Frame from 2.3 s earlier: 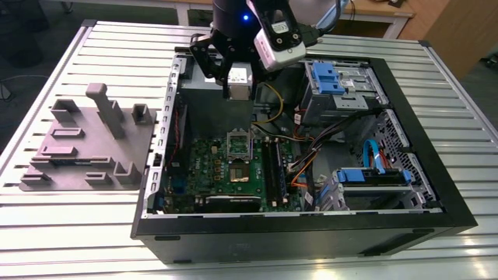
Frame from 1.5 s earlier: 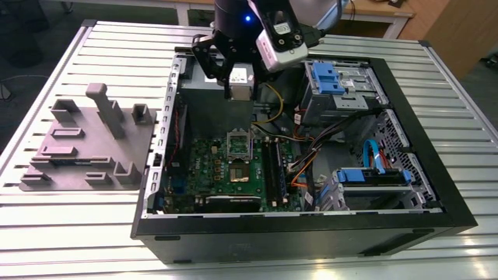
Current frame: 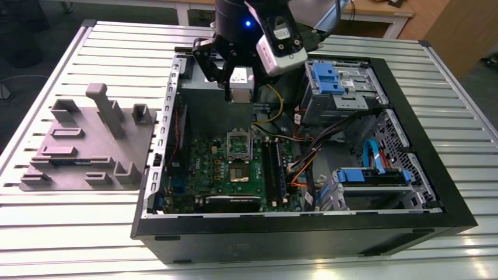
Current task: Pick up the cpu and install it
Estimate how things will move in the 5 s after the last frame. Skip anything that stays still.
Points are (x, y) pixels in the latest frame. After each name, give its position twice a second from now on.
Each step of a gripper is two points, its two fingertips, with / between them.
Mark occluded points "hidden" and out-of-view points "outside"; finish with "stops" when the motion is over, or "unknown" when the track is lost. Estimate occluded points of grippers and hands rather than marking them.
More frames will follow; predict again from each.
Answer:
square silver CPU chip: (240, 96) (240, 96) (240, 96) (240, 97) (240, 98) (240, 98) (241, 98) (242, 99) (243, 102) (245, 105) (246, 109)
gripper: (254, 101)/(232, 101) (254, 101)/(232, 101) (254, 102)/(232, 102) (254, 102)/(232, 102) (254, 104)/(232, 103) (254, 104)/(232, 103) (254, 104)/(232, 104) (255, 105)/(233, 104) (257, 107)/(235, 107) (258, 111)/(236, 111) (260, 117)/(238, 116)

